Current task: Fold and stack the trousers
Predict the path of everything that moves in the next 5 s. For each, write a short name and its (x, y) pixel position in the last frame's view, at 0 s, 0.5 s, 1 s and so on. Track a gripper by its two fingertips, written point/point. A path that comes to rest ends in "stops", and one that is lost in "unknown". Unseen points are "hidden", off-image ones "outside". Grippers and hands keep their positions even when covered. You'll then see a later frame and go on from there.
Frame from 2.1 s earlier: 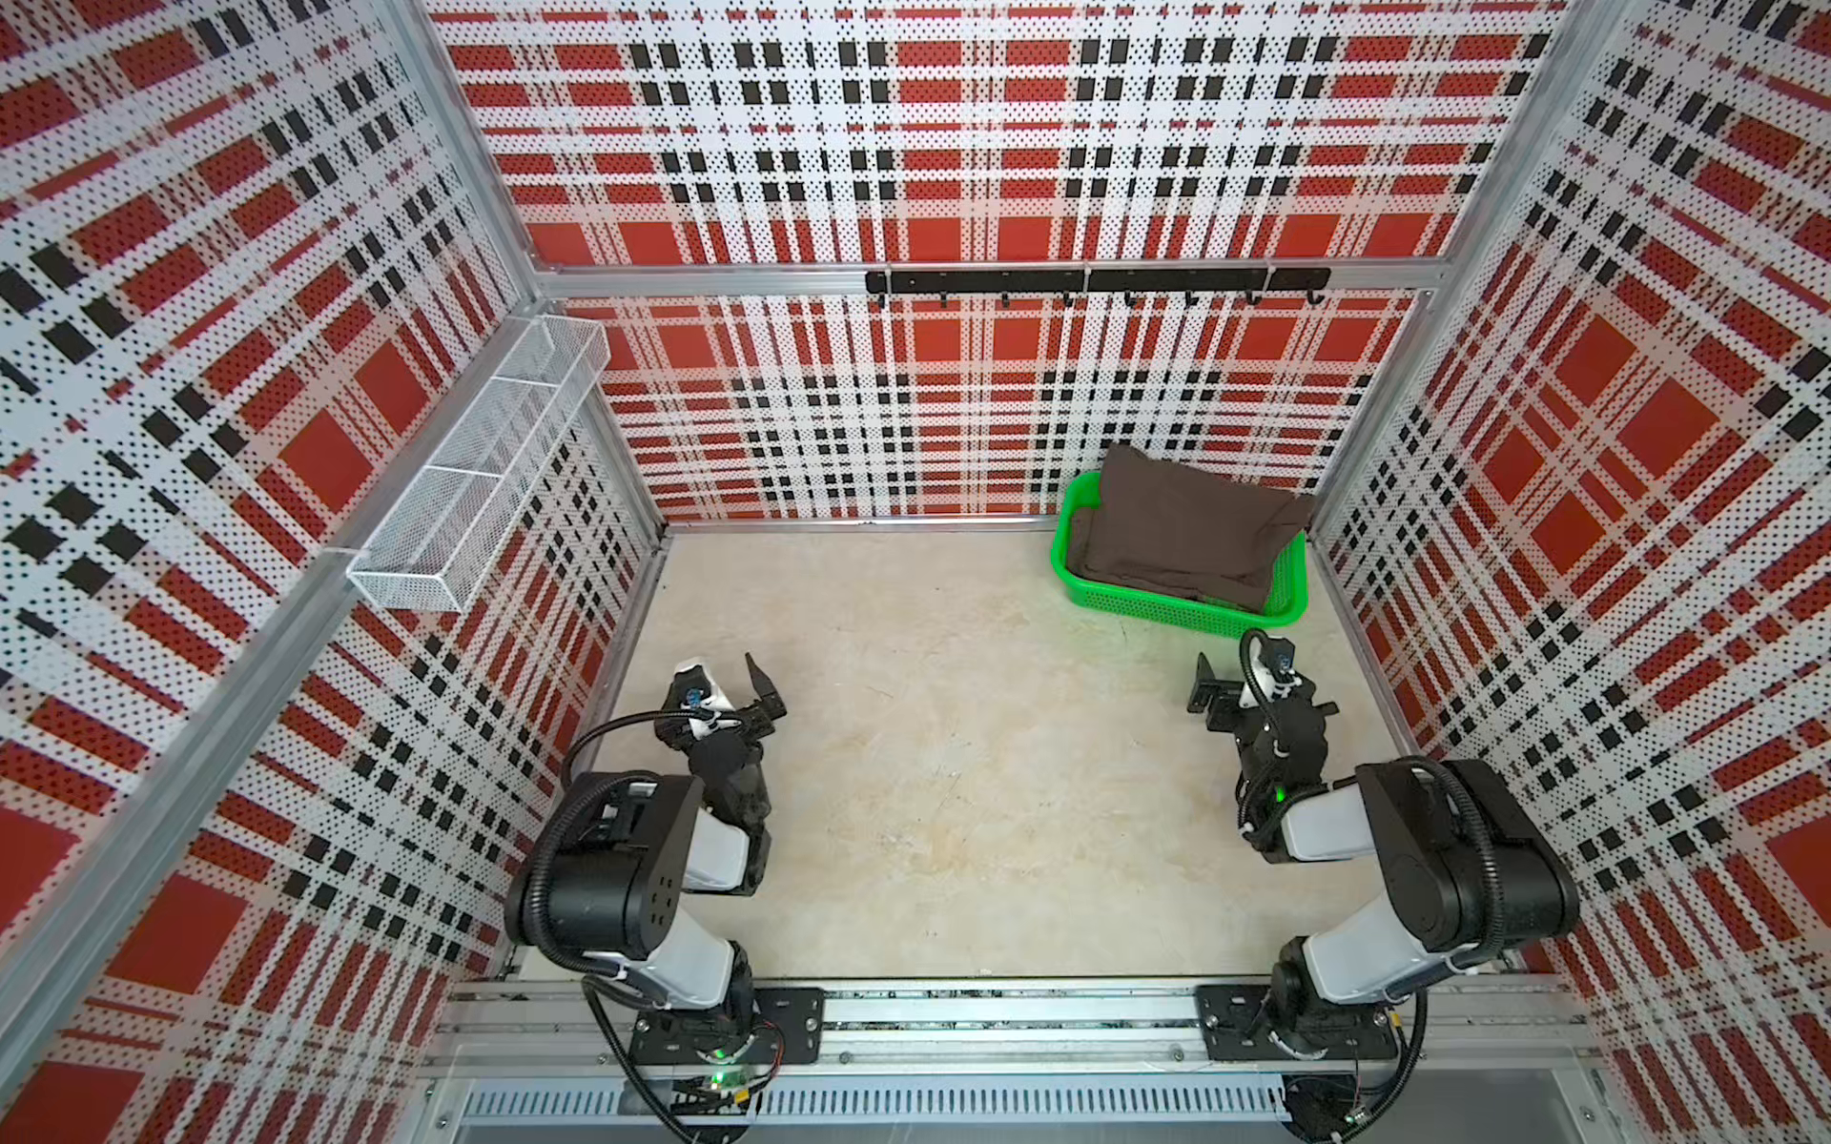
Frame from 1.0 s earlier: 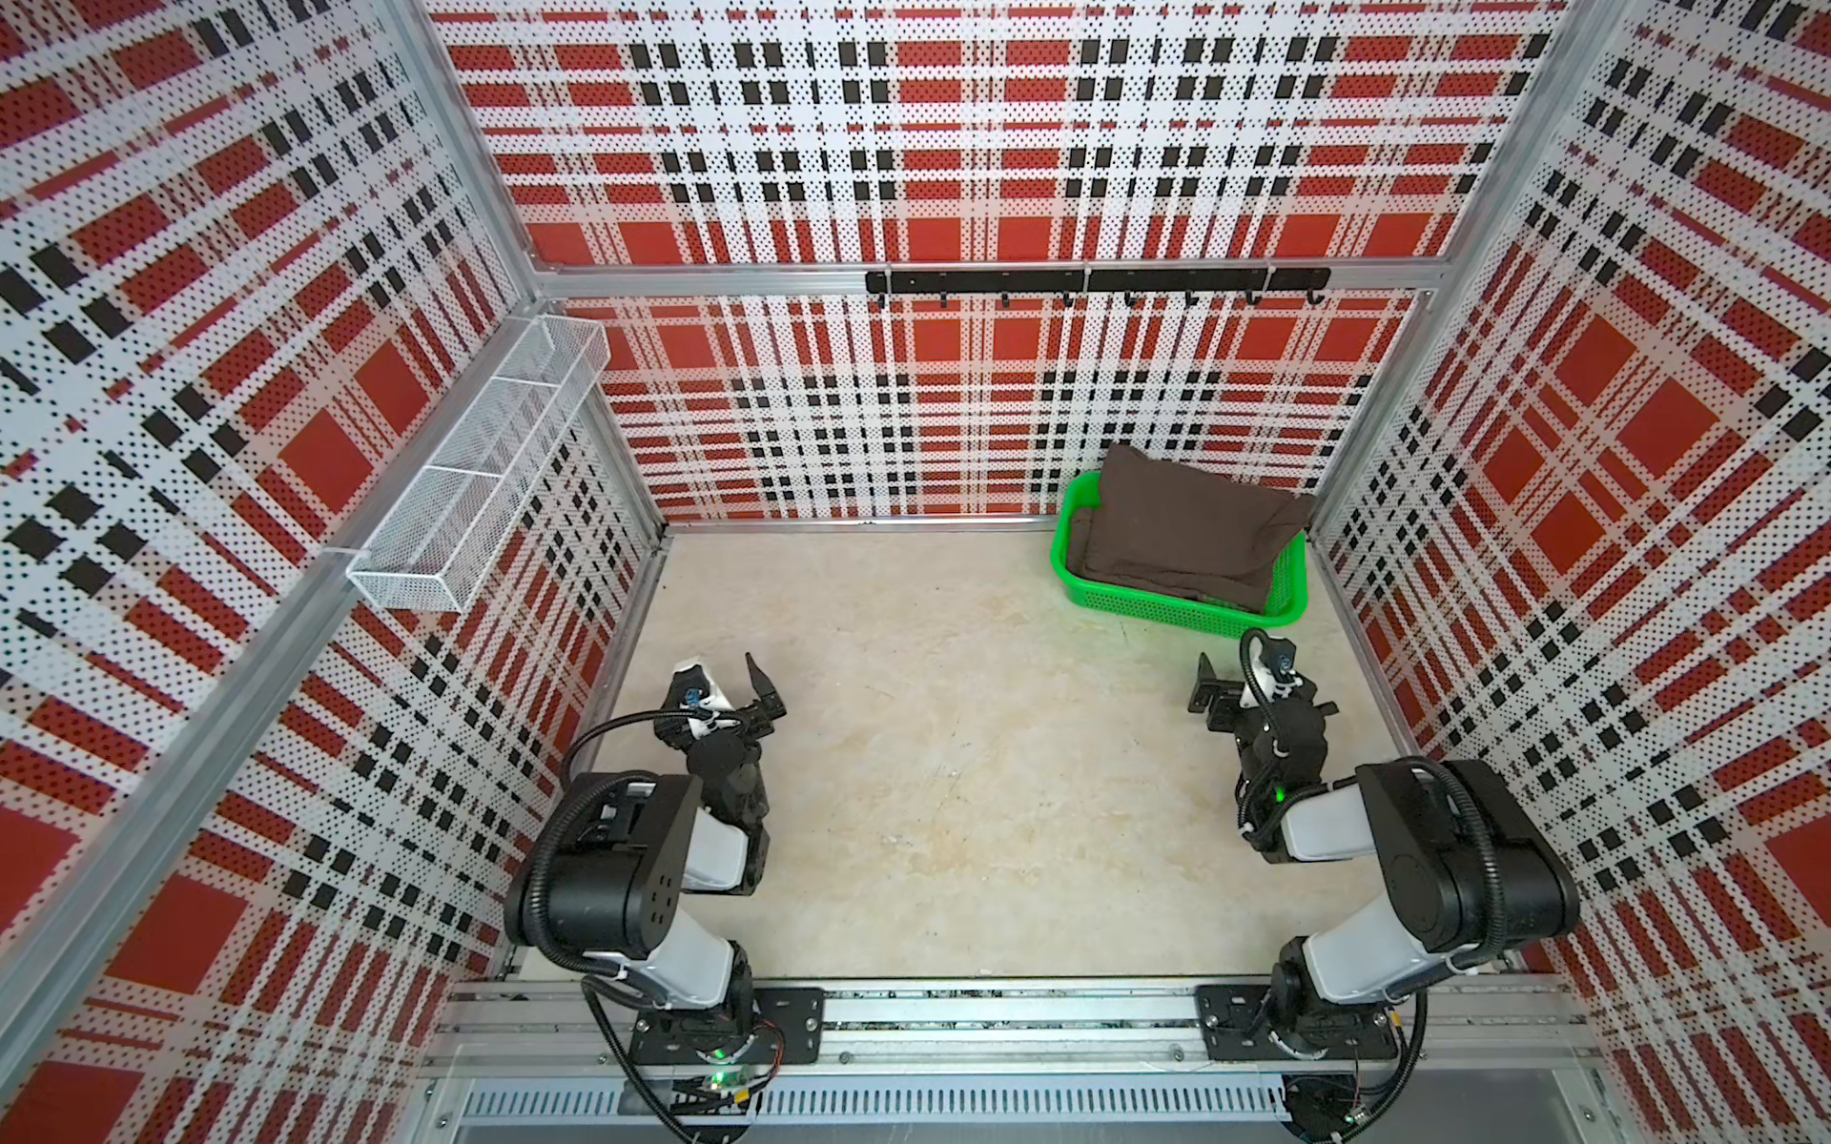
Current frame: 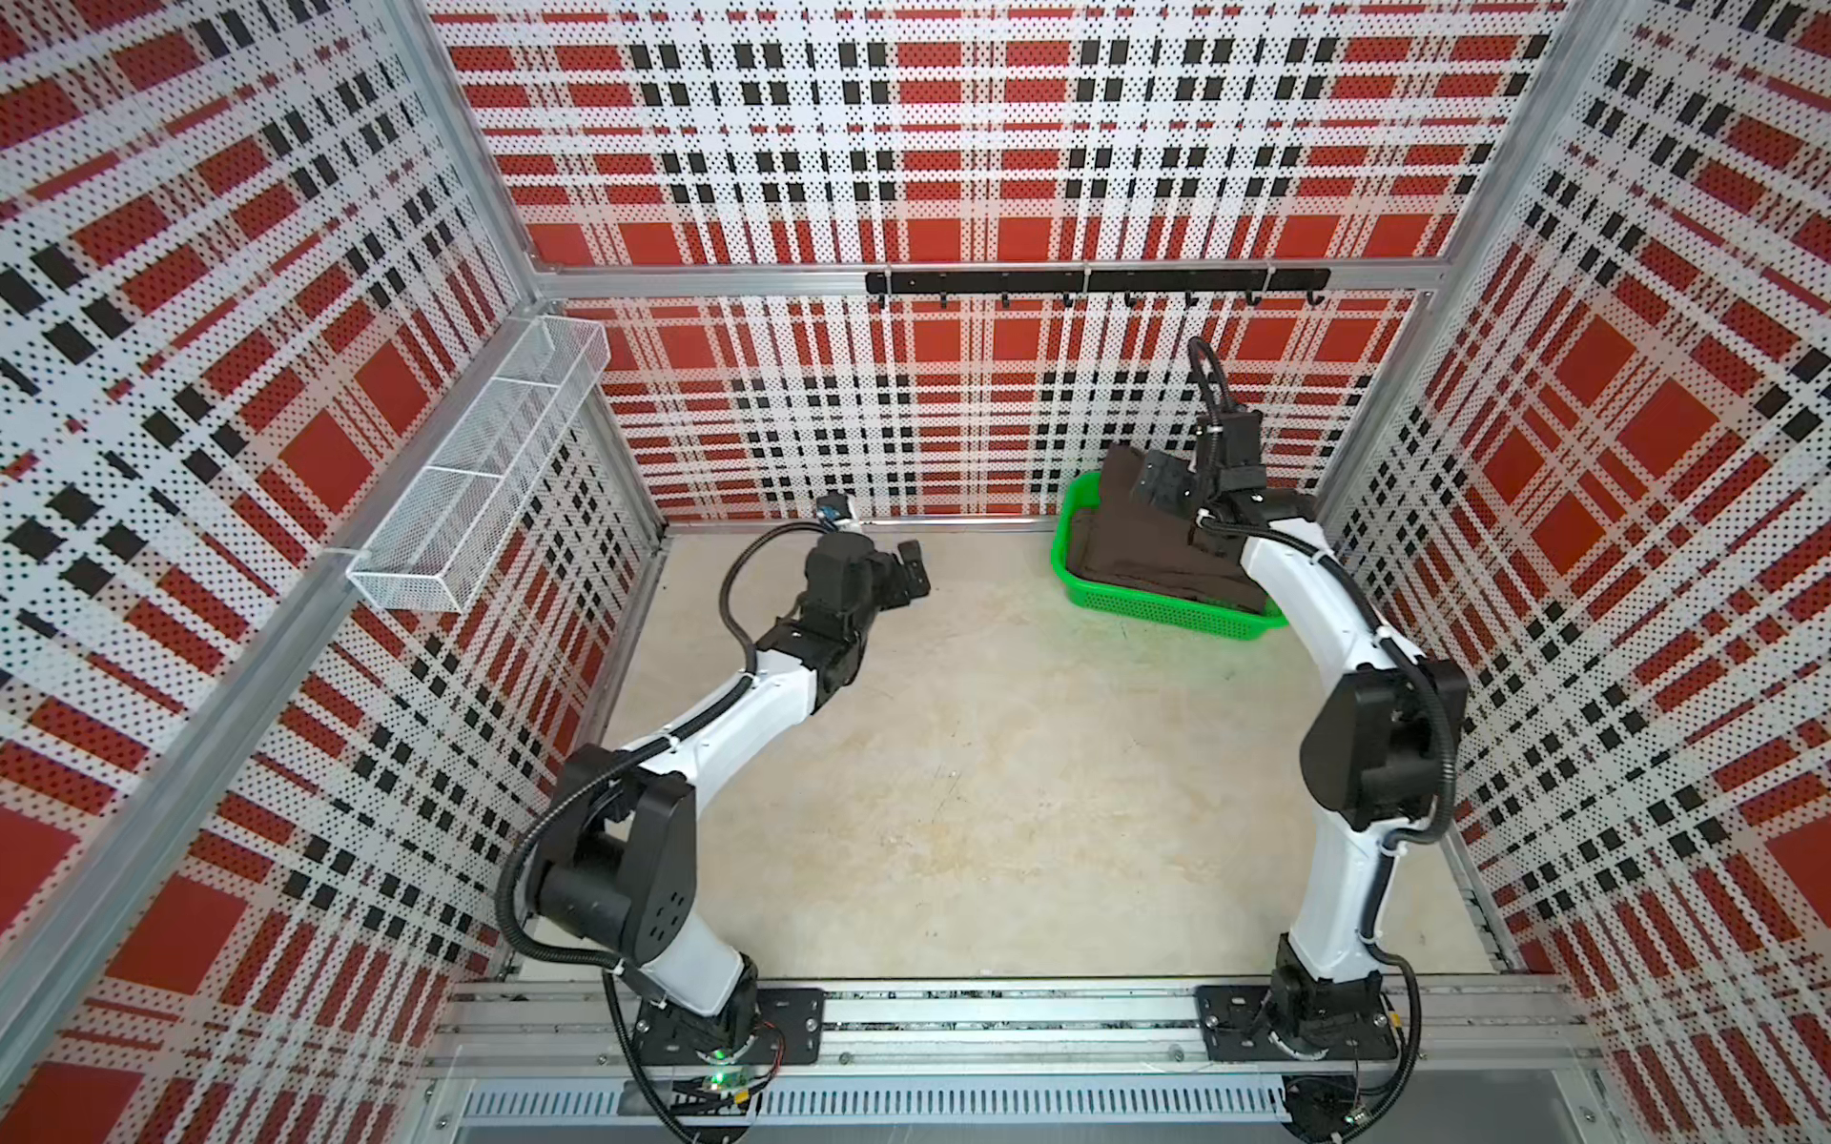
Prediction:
brown trousers: (1184, 529) (1184, 529) (1192, 529) (1221, 531) (1231, 504) (1174, 428) (1118, 351) (1055, 432) (986, 618) (993, 655) (993, 654)
green plastic basket: (1179, 555) (1179, 555) (1183, 555) (1206, 555) (1233, 555) stops
robot's left gripper: (849, 559)/(914, 544) (888, 582)/(951, 572) (890, 583)/(953, 573) (889, 584)/(952, 575) (889, 588)/(952, 579) (878, 581)/(942, 570) (837, 572)/(906, 556) (776, 575)/(844, 551) (759, 581)/(825, 553) (777, 588)/(842, 563) (777, 589)/(842, 563)
robot's right gripper: (1148, 470)/(1209, 492) (1107, 504)/(1164, 515) (1082, 532)/(1137, 541) (1147, 547)/(1202, 563) (1173, 559)/(1198, 570) (1189, 485)/(1194, 486) (1247, 127)/(1251, 127) (982, 475)/(985, 476) (1029, 567)/(1083, 580) (1117, 592)/(1158, 616) (1119, 572)/(1138, 584)

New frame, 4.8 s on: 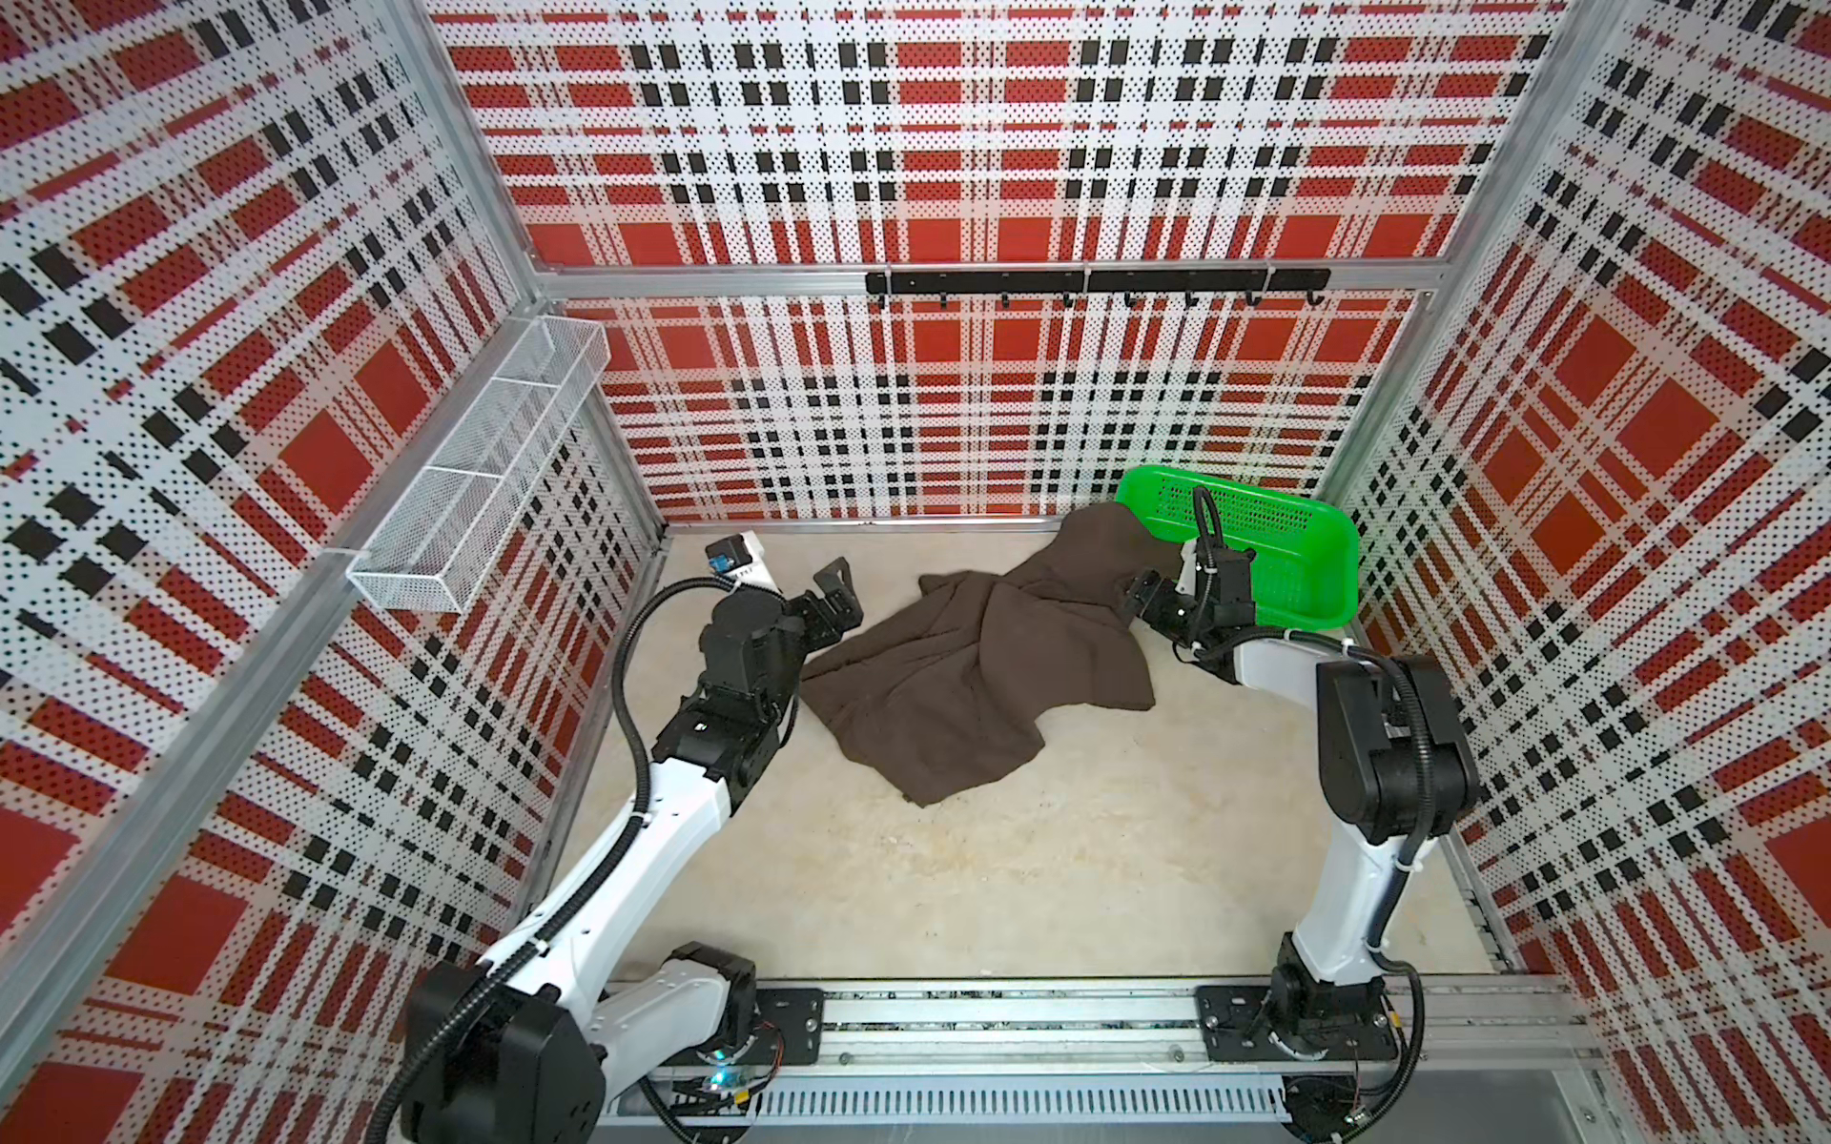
brown trousers: (993, 655) (993, 652) (967, 658) (978, 663) (988, 664) (990, 662) (991, 654) (996, 649) (1021, 589) (1030, 549) (1044, 558)
robot's left gripper: (777, 589)/(842, 563) (776, 589)/(841, 563) (772, 590)/(838, 564) (831, 621)/(900, 609) (762, 642)/(832, 614) (661, 651)/(723, 604) (586, 687)/(640, 630) (566, 698)/(618, 637) (719, 655)/(778, 619) (900, 690)/(954, 692) (955, 696)/(1003, 689)
robot's right gripper: (1119, 583)/(1151, 604) (1115, 563)/(1115, 563) (997, 546)/(1010, 544) (1039, 561)/(1102, 554) (988, 699)/(1031, 649) (888, 786)/(903, 716) (858, 785)/(881, 717) (916, 722)/(916, 722) (987, 486)/(989, 486) (1037, 363)/(1039, 364) (1077, 362)/(1078, 363)

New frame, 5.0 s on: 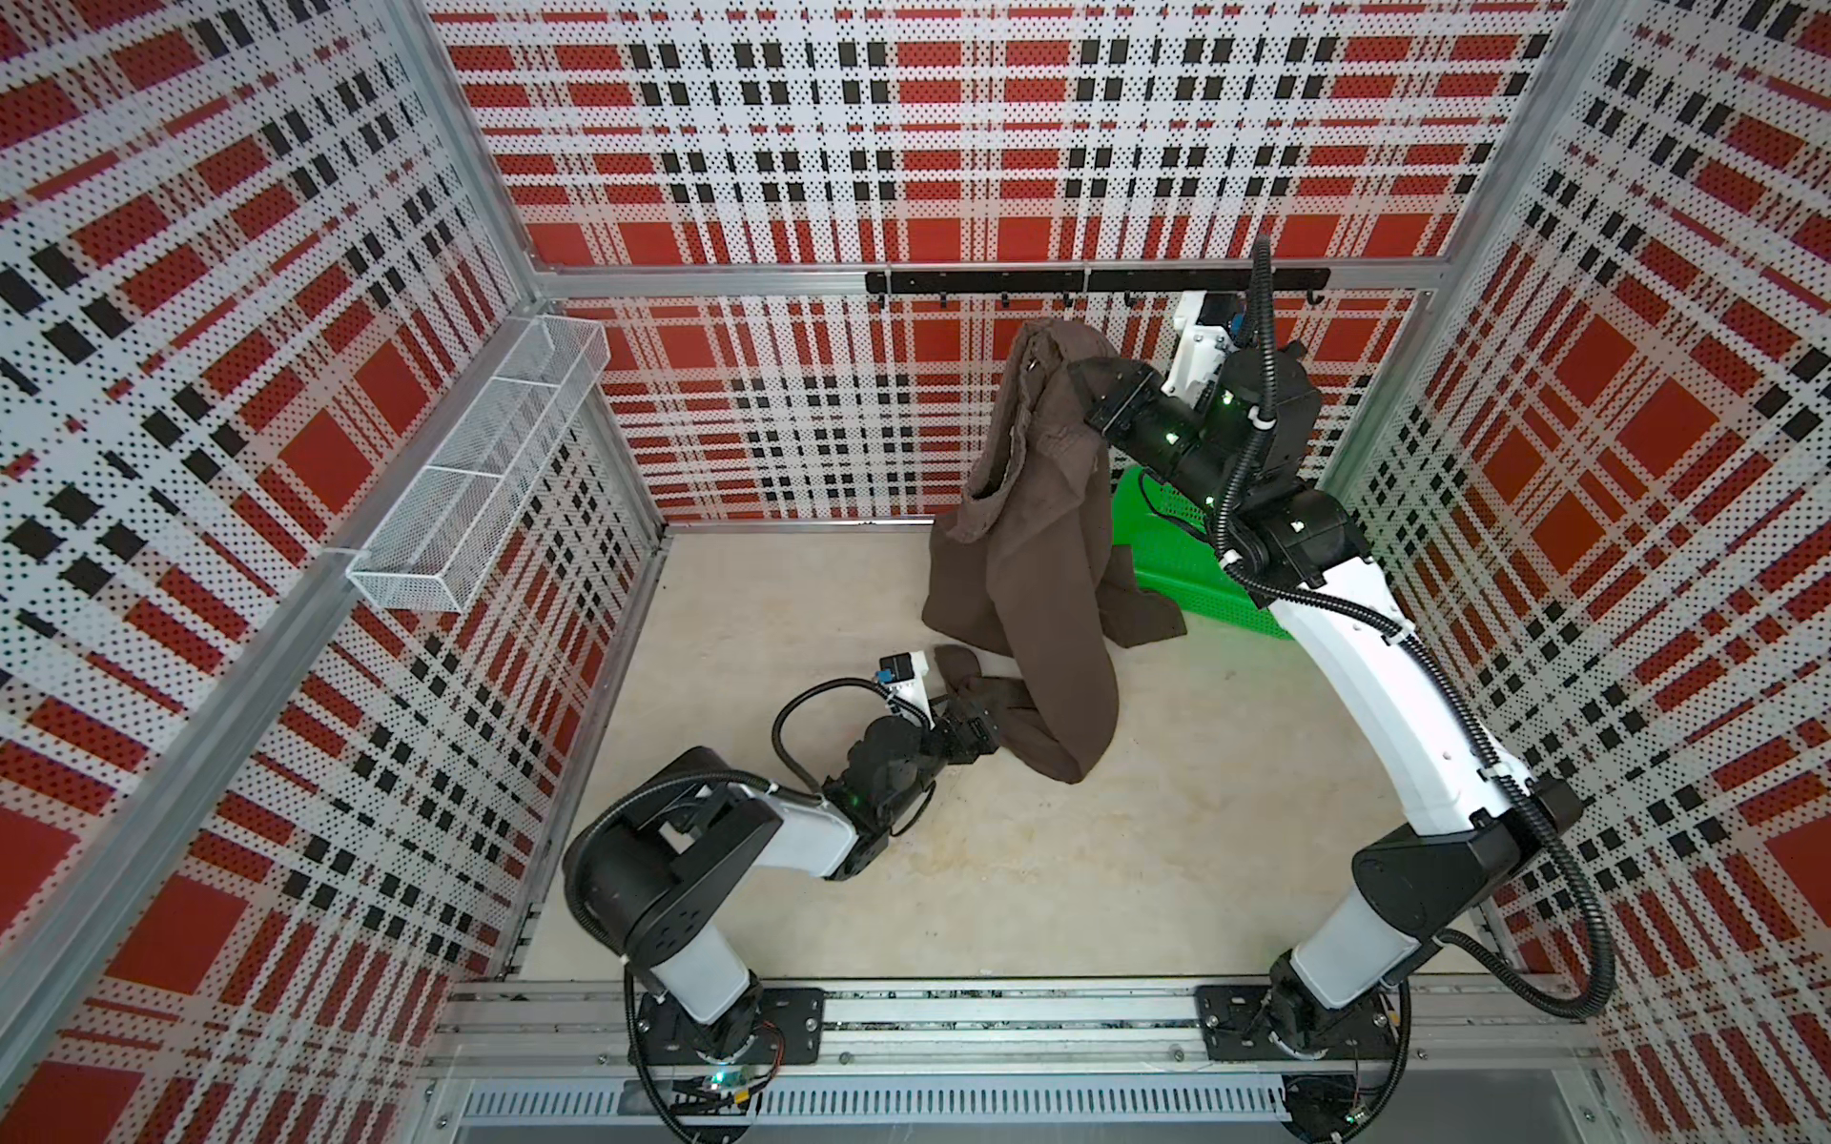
brown trousers: (1044, 558) (1067, 561) (1059, 586) (1056, 586) (1060, 582) (997, 568) (995, 603) (1036, 668) (1051, 700) stops
robot's left gripper: (955, 696)/(1003, 689) (978, 681)/(985, 679) (744, 532)/(745, 531) (909, 663)/(943, 643) (958, 683)/(977, 672) (776, 557)/(777, 556) (601, 531)/(603, 529) (645, 646)/(646, 644) (667, 674)/(669, 672) stops
robot's right gripper: (1077, 362)/(1078, 363) (1118, 364)/(1119, 365) (1084, 404)/(1085, 405) (1081, 409)/(1082, 410) (1100, 402)/(1101, 403) (1090, 400)/(1090, 401) (1148, 471)/(1148, 473) (1237, 662)/(1242, 685) (1278, 662)/(1310, 716) (1202, 737)/(1244, 775) (1213, 717)/(1213, 717)

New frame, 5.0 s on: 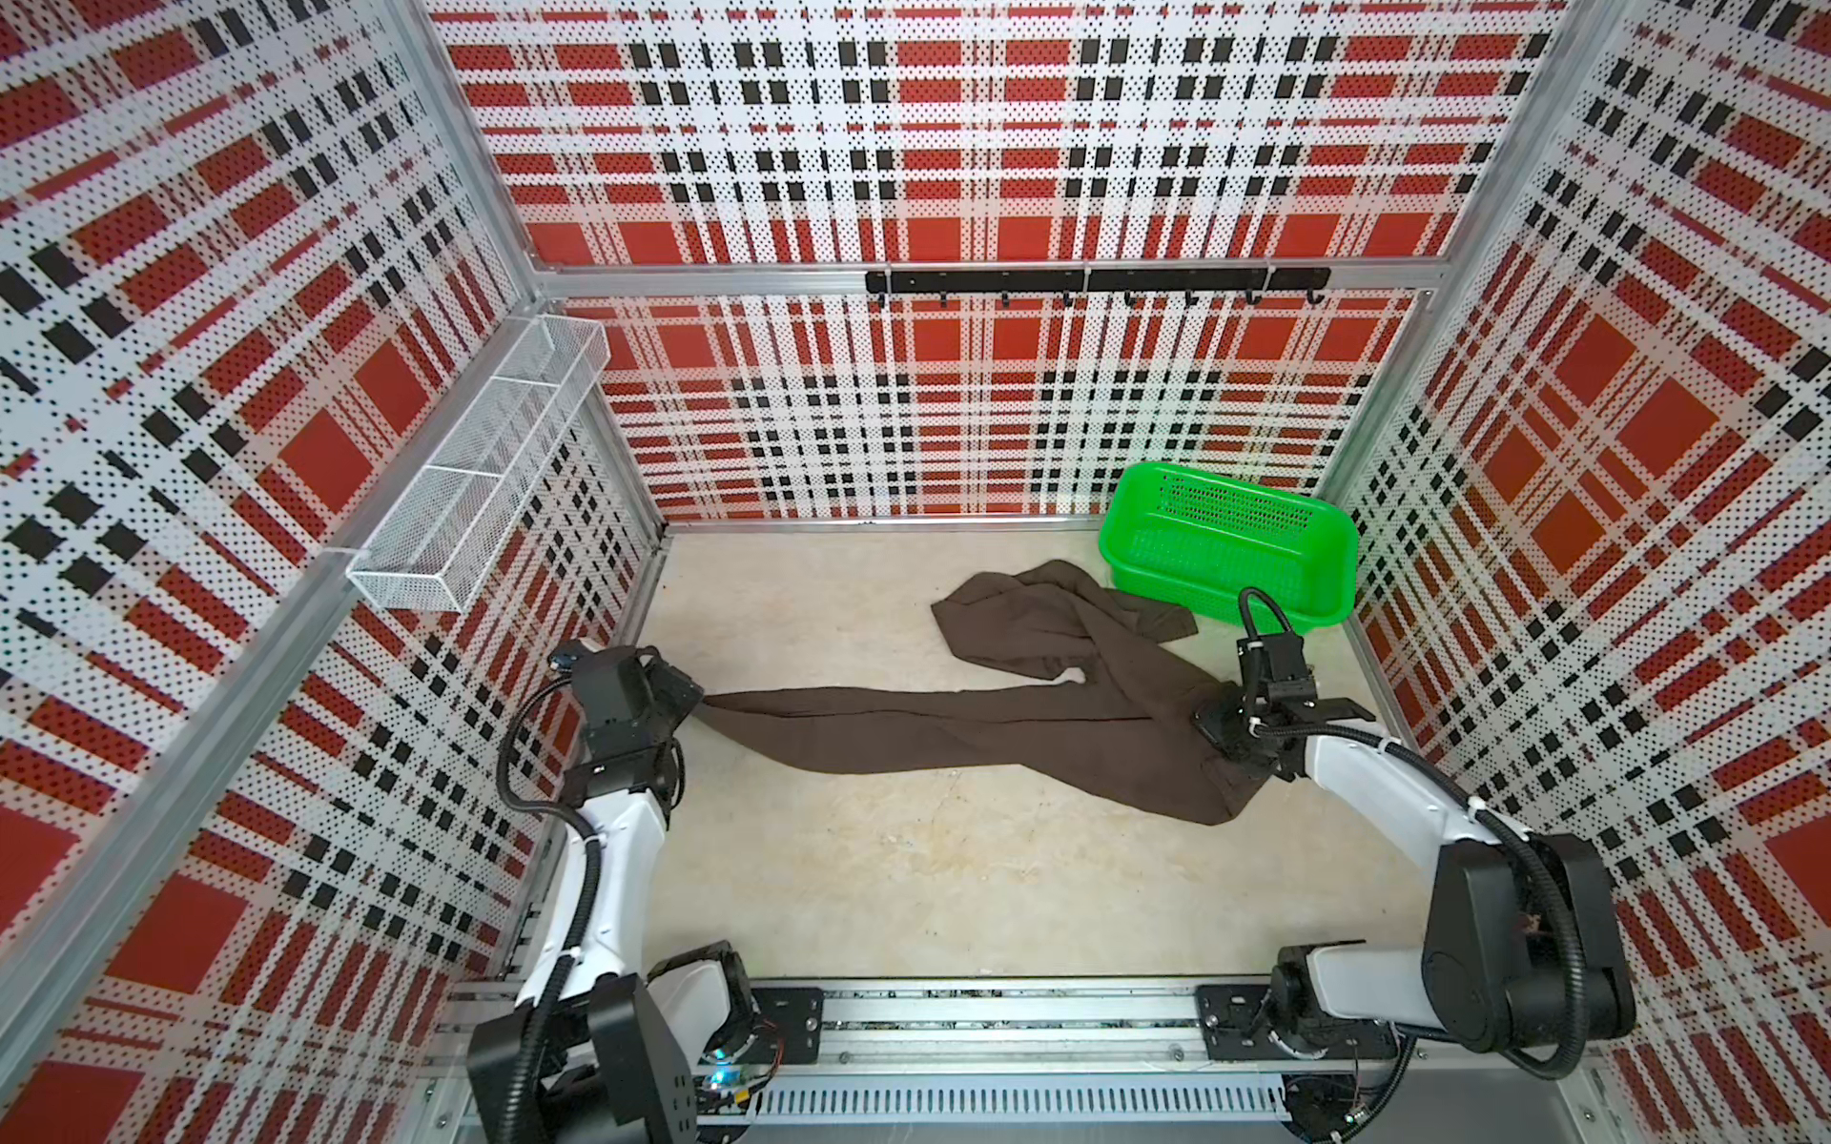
brown trousers: (1053, 706) (1053, 706) (1053, 706) (1047, 700) (1035, 688) (1010, 674) (1026, 616) (1047, 622) (1058, 703) (1055, 741) (1050, 778)
robot's left gripper: (663, 681)/(664, 679) (658, 684)/(660, 682) (659, 686)/(660, 684) (659, 686)/(661, 684) (658, 686)/(660, 684) (615, 658)/(616, 656) (618, 607)/(619, 605) (620, 617)/(621, 615) (612, 757)/(612, 755) (579, 805)/(585, 787) (541, 793)/(557, 736)
robot's right gripper: (1209, 728)/(1209, 728) (1263, 654)/(1295, 692) (1194, 749)/(1235, 772) (1203, 766)/(1245, 779) (1233, 771)/(1234, 771) (1310, 665)/(1312, 667) (1311, 585)/(1311, 588) (1346, 593)/(1346, 595) (1335, 768)/(1335, 770) (1349, 812)/(1350, 814) (1378, 789)/(1383, 847)

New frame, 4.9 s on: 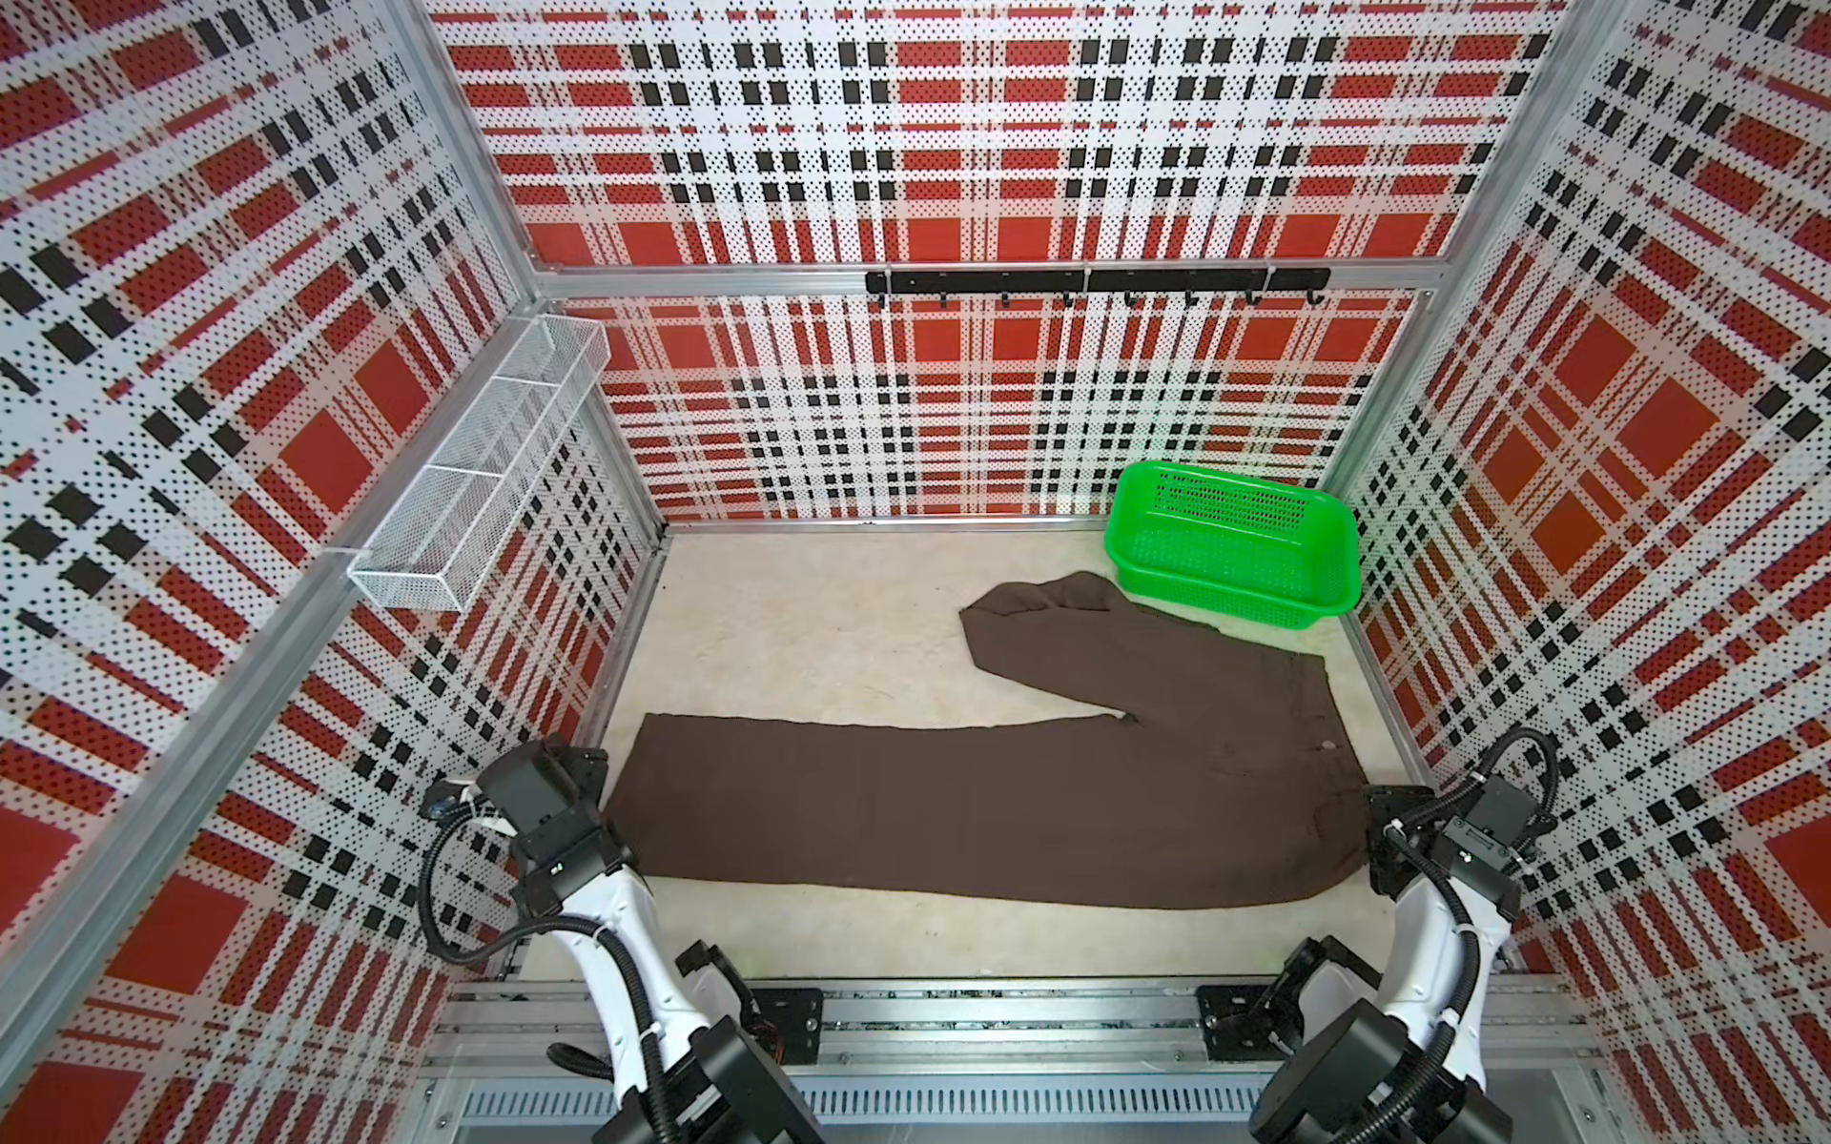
robot's left gripper: (543, 808)/(559, 750) (711, 648)/(747, 605) (900, 609)/(942, 586) (962, 592)/(999, 577) (986, 586)/(1024, 579) (1020, 603)/(1023, 603) (981, 526)/(982, 526) (899, 513)/(902, 512) (926, 545)/(965, 537) (805, 591)/(864, 570) (813, 704)/(851, 680)
robot's right gripper: (1376, 794)/(1382, 849) (1350, 668)/(1367, 724) (1203, 661)/(1225, 688) (1198, 666)/(1220, 692) (1196, 653)/(1220, 679) (1196, 659)/(1219, 684) (1215, 709)/(1237, 735) stops

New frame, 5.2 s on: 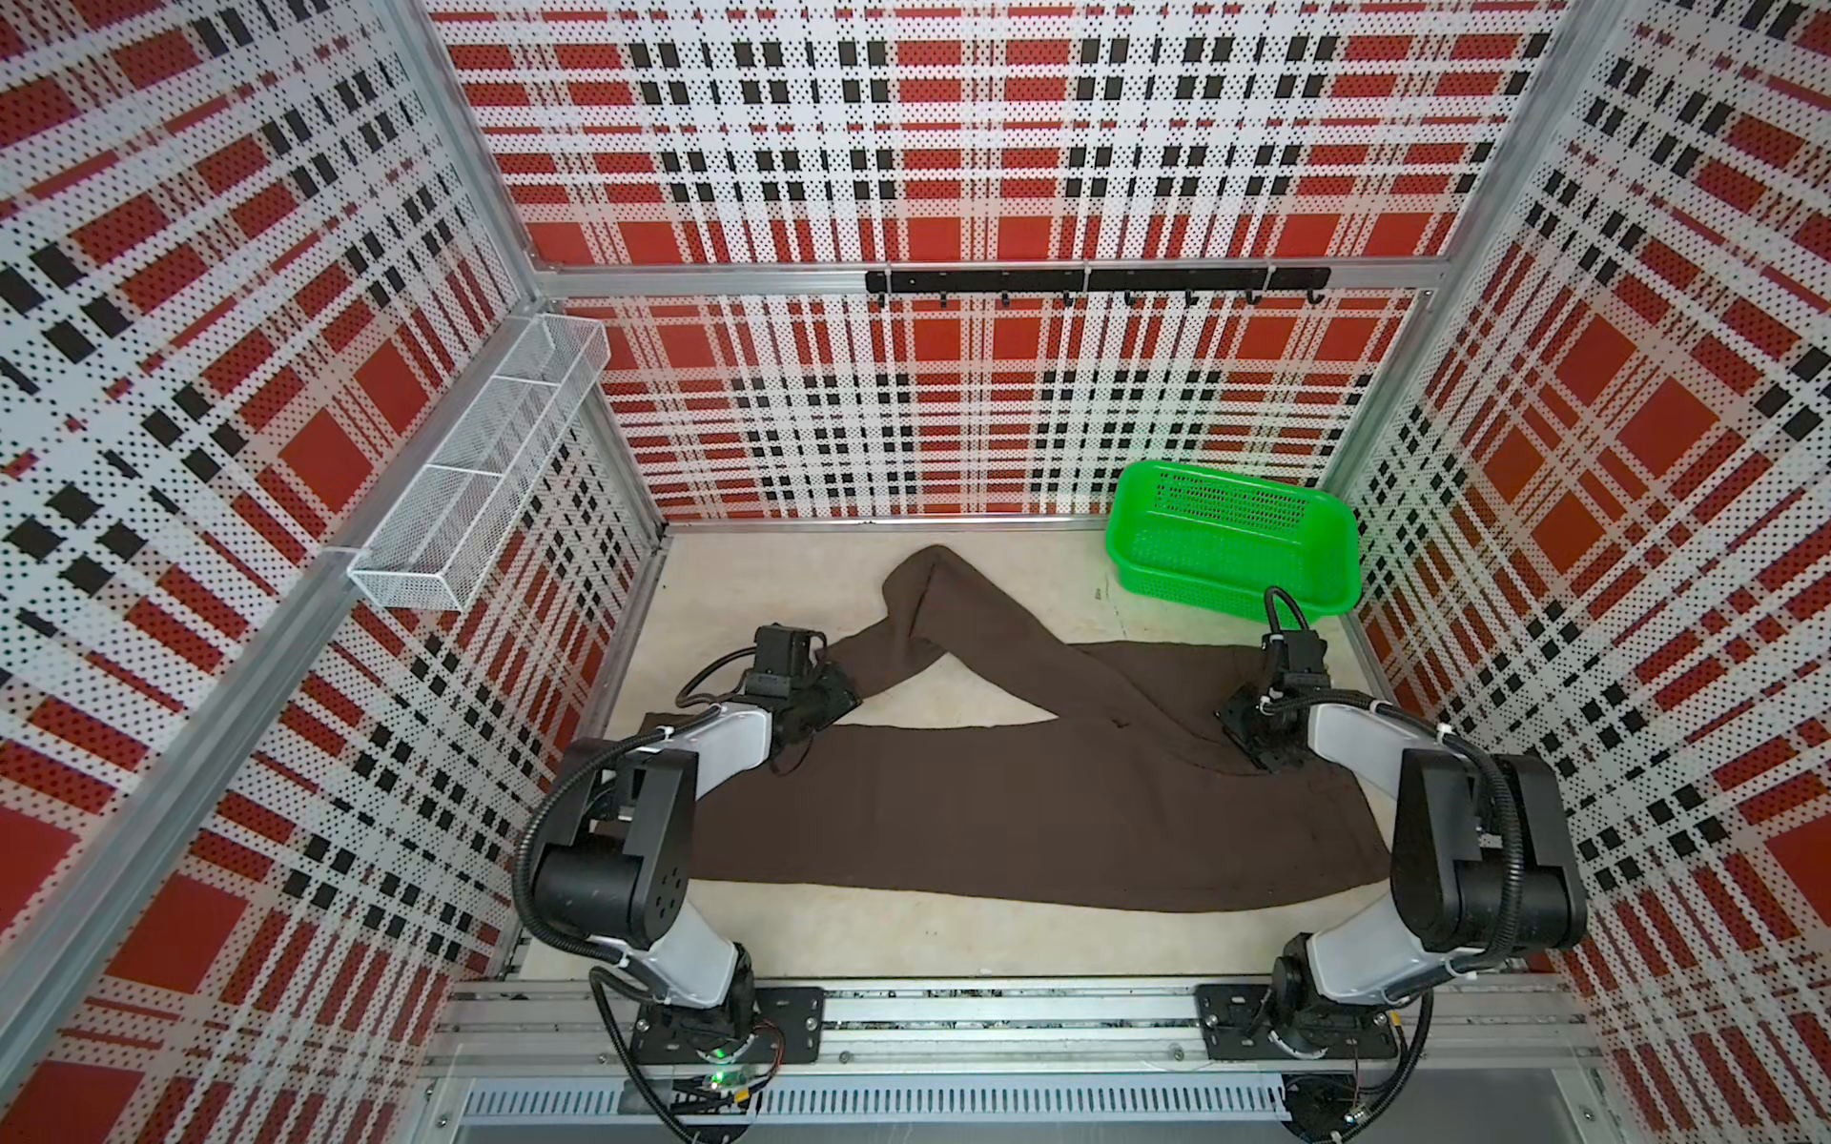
brown trousers: (1030, 766) (1030, 766) (1030, 766) (1027, 765) (1010, 758) (998, 749) stops
robot's left gripper: (827, 708)/(859, 686) (858, 703)/(875, 693) (852, 688)/(871, 677) (836, 599)/(838, 597) (768, 564)/(770, 563) (692, 570)/(694, 569) (702, 588)/(704, 587) (698, 601)/(701, 600) (693, 598)/(696, 597) (700, 596)/(702, 595) (674, 577)/(710, 565)
robot's right gripper: (1220, 720)/(1241, 742) (1219, 721)/(1239, 743) (1218, 721)/(1238, 742) (1217, 722)/(1237, 743) (1216, 718)/(1235, 738) (1214, 700)/(1240, 726) (1254, 663)/(1273, 683) (1249, 670)/(1249, 670) (1274, 663)/(1274, 663) (1295, 665)/(1295, 665) (1287, 650)/(1293, 665)

